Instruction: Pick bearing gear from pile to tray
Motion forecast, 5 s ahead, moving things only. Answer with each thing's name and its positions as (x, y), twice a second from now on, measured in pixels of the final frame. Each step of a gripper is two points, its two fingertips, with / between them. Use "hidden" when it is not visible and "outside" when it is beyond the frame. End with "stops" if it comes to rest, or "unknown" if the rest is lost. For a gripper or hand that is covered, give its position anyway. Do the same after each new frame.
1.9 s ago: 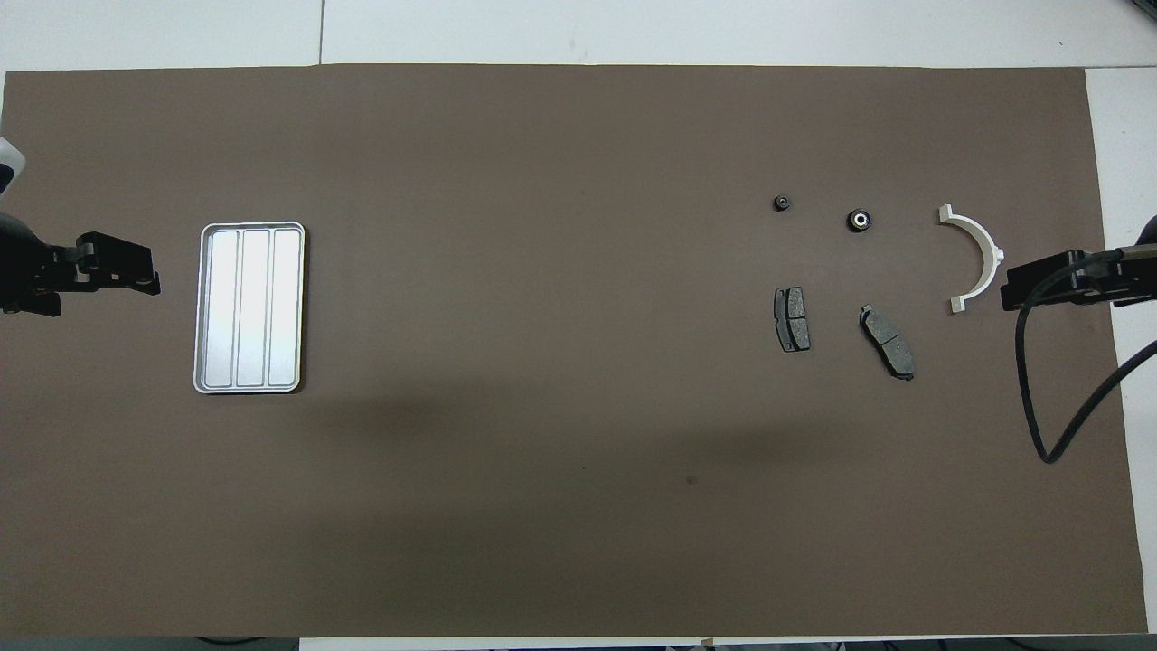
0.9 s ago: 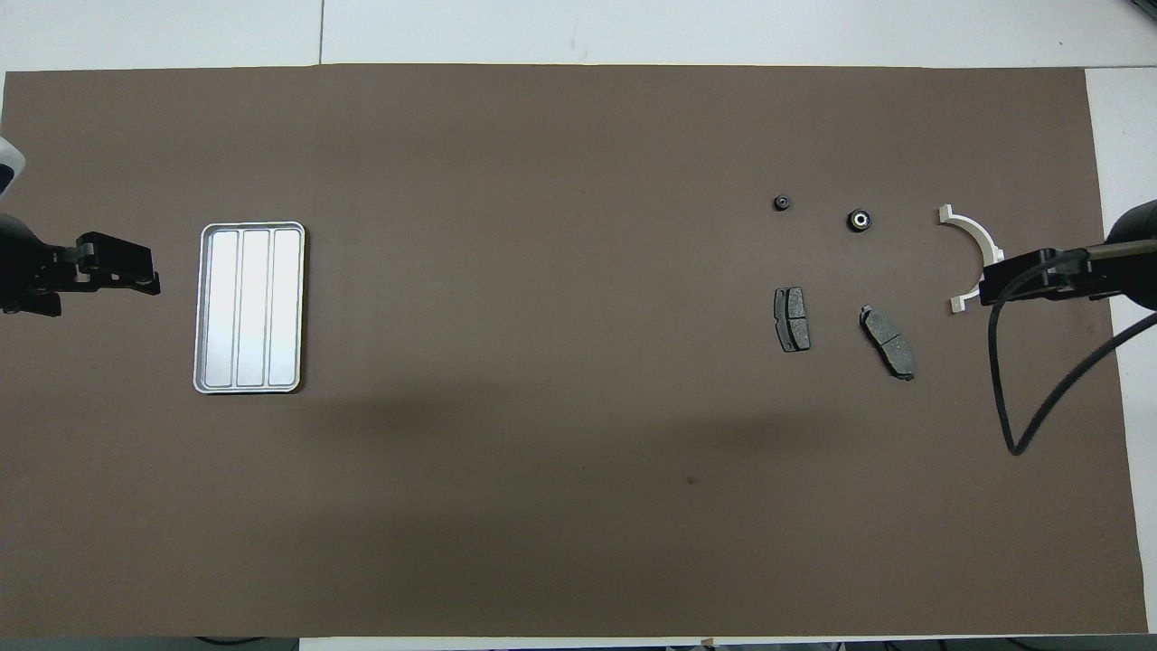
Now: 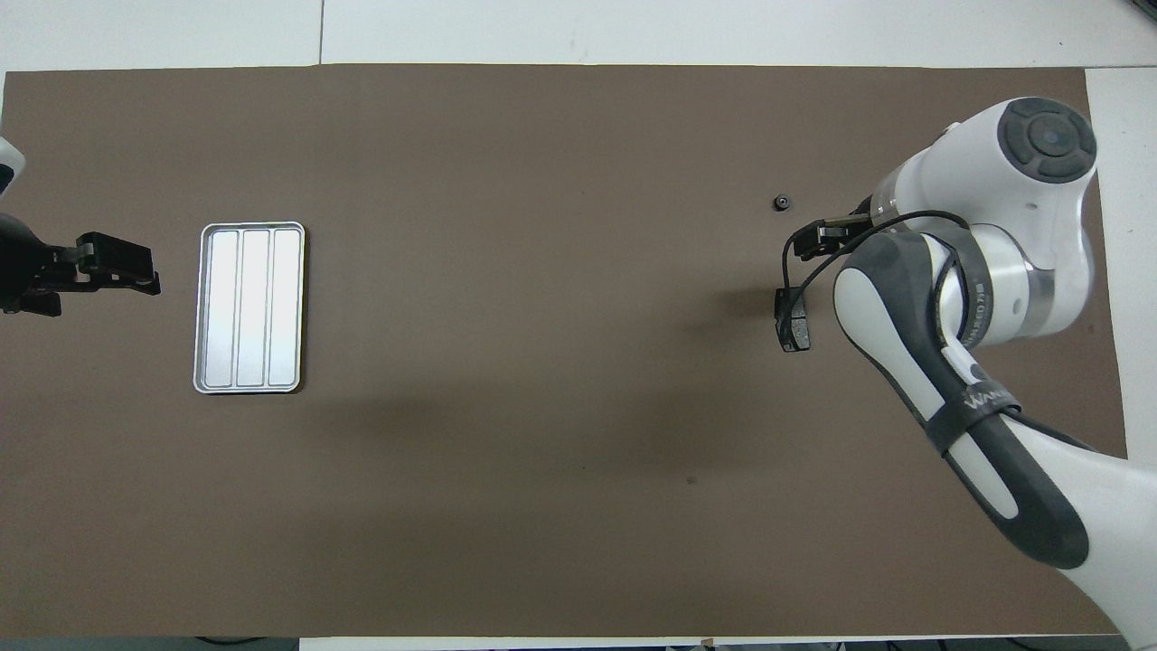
robot's right gripper: (874, 249)/(805, 252) (842, 231)/(779, 232) (829, 217)/(768, 220) (819, 209)/(758, 211) (812, 205)/(763, 205) (797, 202)/(773, 201) (796, 199)/(780, 199) (813, 205)/(795, 206) (727, 254)/(706, 249) (551, 314)/(533, 303) (501, 328)/(487, 318)

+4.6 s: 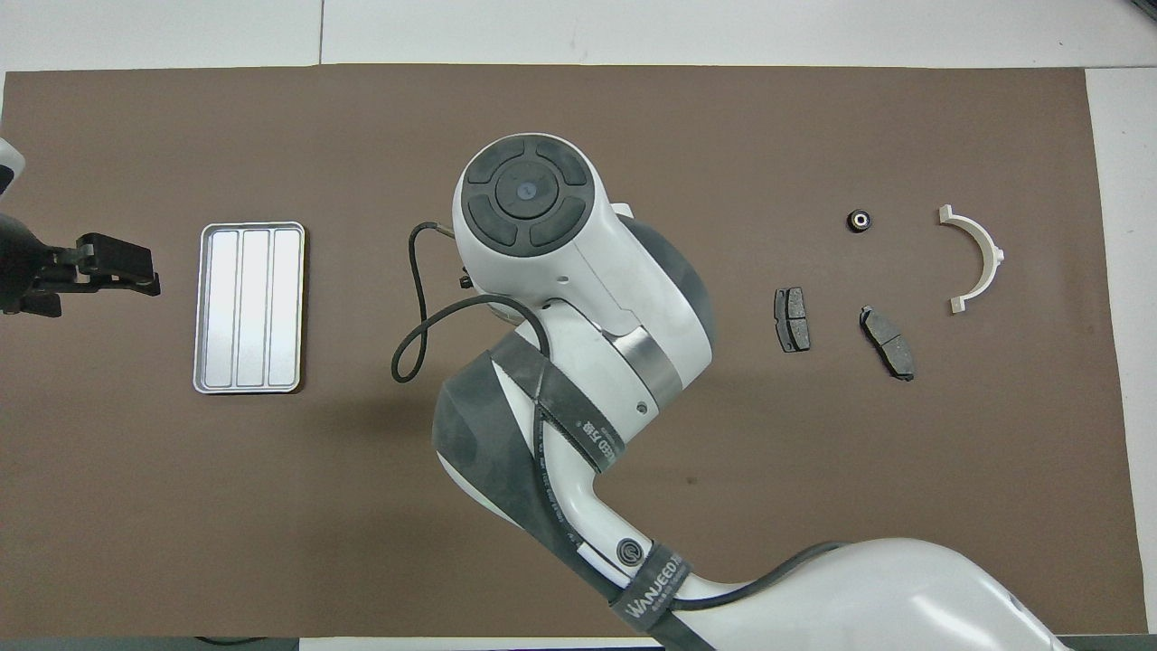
robot's left gripper: (147, 282)/(53, 303) (147, 282)/(53, 303) (147, 282)/(53, 303) (147, 282)/(53, 303) (147, 282)/(53, 303) (147, 285)/(53, 306) (154, 288)/(61, 308) (303, 272)/(225, 304) (430, 268)/(365, 302) (496, 278)/(442, 311) (506, 295)/(457, 324)
robot's right gripper: (544, 314)/(526, 303) (497, 328)/(483, 318) (499, 319)/(485, 311) (517, 323)/(489, 305) (628, 266)/(562, 243) (844, 187)/(767, 196) (913, 188)/(845, 204) (913, 207)/(850, 218) (897, 218)/(836, 223) (887, 221)/(828, 225) (883, 222)/(833, 224)

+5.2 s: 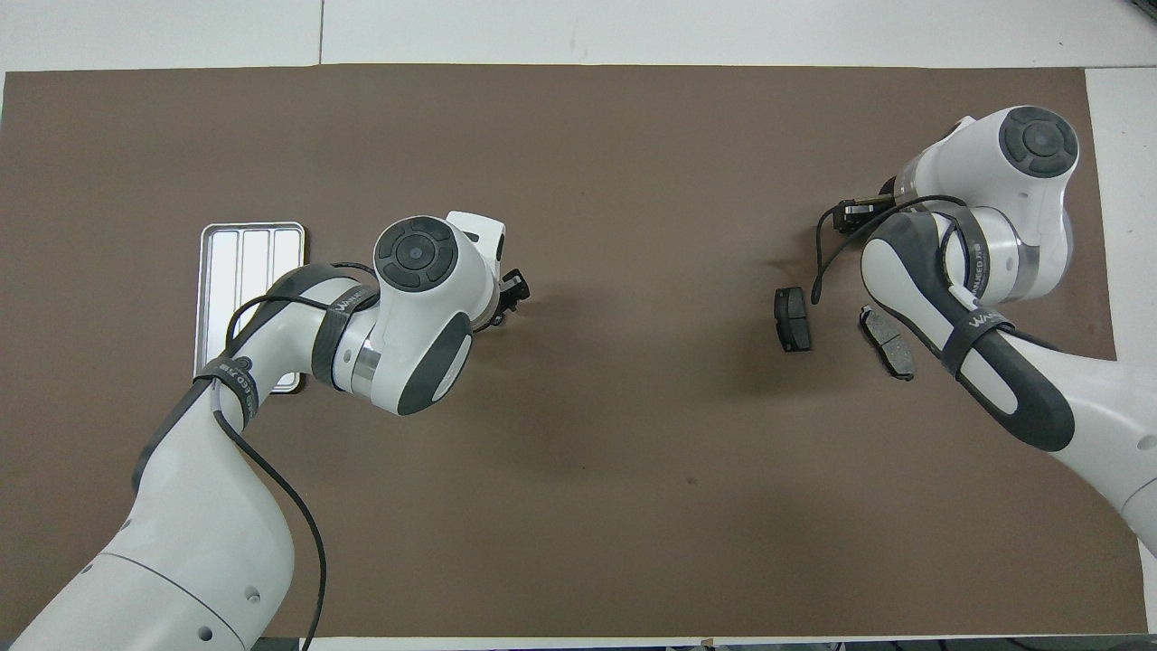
small black bearing gear: (495, 318) hidden hidden (365, 305) (224, 334) (229, 339) (243, 347) (252, 355) stops
robot's left gripper: (506, 302)/(462, 328) (503, 303)/(472, 322) (492, 307)/(479, 316) (339, 296)/(323, 303) (201, 329)/(184, 333) (242, 331)/(225, 335) (252, 343)/(236, 347) (266, 341)/(227, 351) (276, 314)/(218, 333) (296, 288)/(236, 314) (411, 268)/(355, 302)
robot's right gripper: (881, 222)/(842, 224) (875, 222)/(853, 223) (889, 227)/(865, 228) (927, 219)/(899, 222) (731, 284)/(700, 278) (548, 341)/(523, 327) (518, 338)/(497, 327) (517, 325)/(496, 314) (526, 329)/(499, 314) (580, 294)/(523, 262) (690, 225)/(618, 208)

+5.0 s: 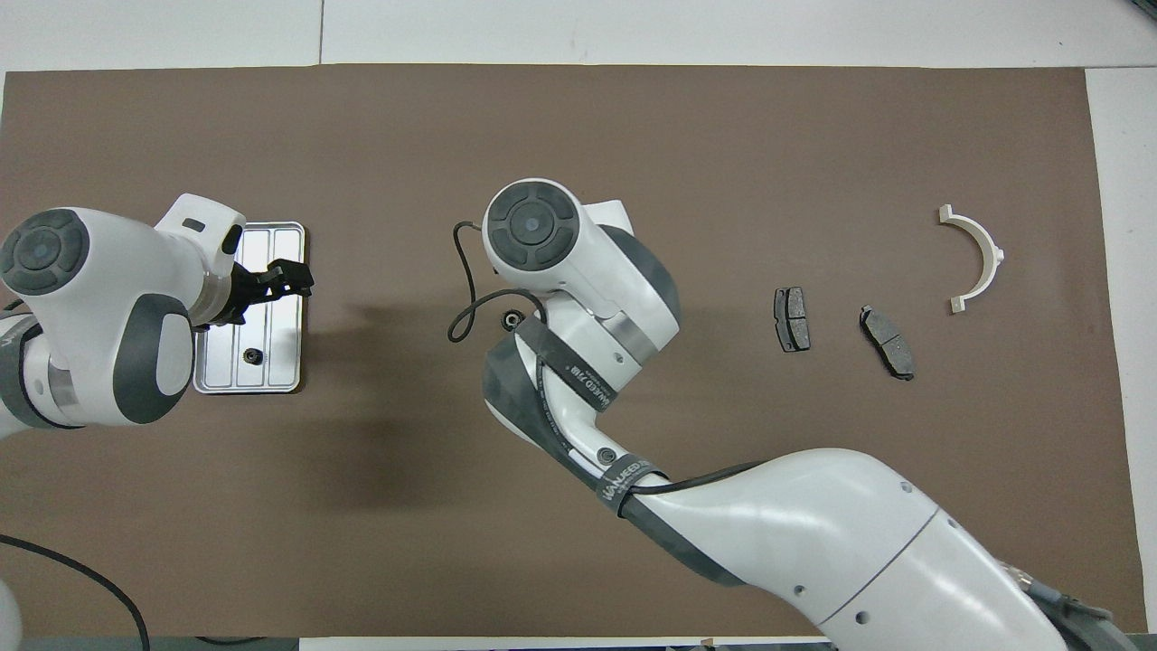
larger black bearing gear with silver centre: (512, 320) (512, 320) (512, 320) (512, 320) (512, 320) hidden hidden hidden (222, 293) (233, 294) (250, 292)
robot's left gripper: (399, 269)/(342, 303) (517, 279)/(465, 314) (517, 297)/(478, 322) (524, 301)/(486, 325) (519, 304)/(492, 323) (520, 304)/(493, 322) (518, 308)/(499, 321) (468, 295)/(448, 308) (260, 279)/(236, 287) (240, 285)/(218, 293) (256, 277)/(234, 286)
robot's right gripper: (680, 230)/(609, 210) (819, 178)/(742, 184) (939, 174)/(857, 192) (1060, 229)/(963, 246) (1113, 270)/(1009, 284) (1103, 284)/(1001, 296) (1099, 283)/(998, 296) (1099, 282)/(998, 293) (1099, 263)/(997, 275) (1098, 264)/(997, 276) (1089, 273)/(989, 283)

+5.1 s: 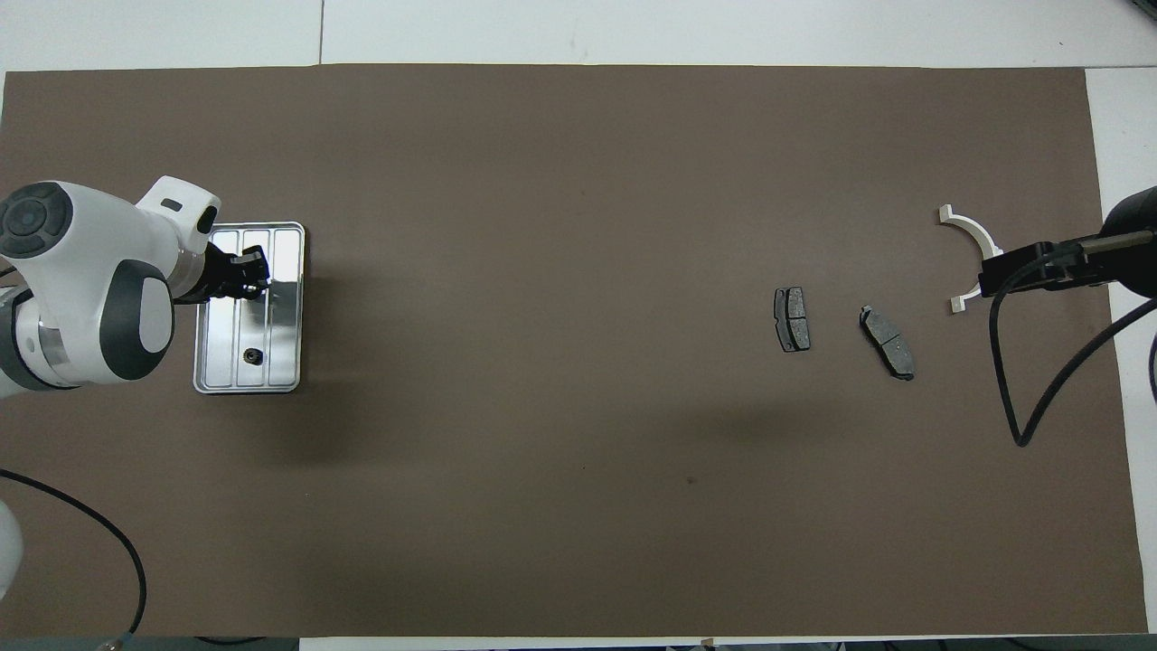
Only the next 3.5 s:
robot's left gripper: (257, 278)/(235, 287) (262, 282)/(240, 291) (250, 267)/(190, 291) (168, 307)/(86, 339) (151, 324)/(64, 352) (146, 271)/(59, 299) stops

